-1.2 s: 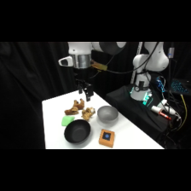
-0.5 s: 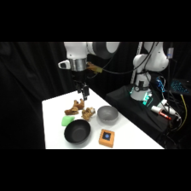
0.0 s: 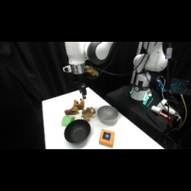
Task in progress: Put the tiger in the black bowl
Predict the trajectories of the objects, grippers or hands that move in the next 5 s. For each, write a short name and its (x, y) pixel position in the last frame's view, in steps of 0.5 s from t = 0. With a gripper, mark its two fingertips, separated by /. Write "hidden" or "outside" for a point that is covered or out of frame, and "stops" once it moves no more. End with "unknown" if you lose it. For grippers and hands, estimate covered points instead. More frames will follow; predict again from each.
striped plush tiger: (88, 114) (88, 114) (88, 114) (88, 114) (88, 113) (87, 108) (85, 105) (81, 107) (78, 118) (76, 129) (76, 133)
gripper: (81, 92)/(84, 98) (85, 98)/(86, 104) (86, 104)/(87, 110) (88, 108)/(89, 115) (88, 112)/(89, 115) (88, 108)/(88, 109) (86, 102)/(87, 103) (81, 106)/(82, 107) (78, 118)/(78, 119) (75, 125)/(77, 128) (73, 121)/(78, 130)

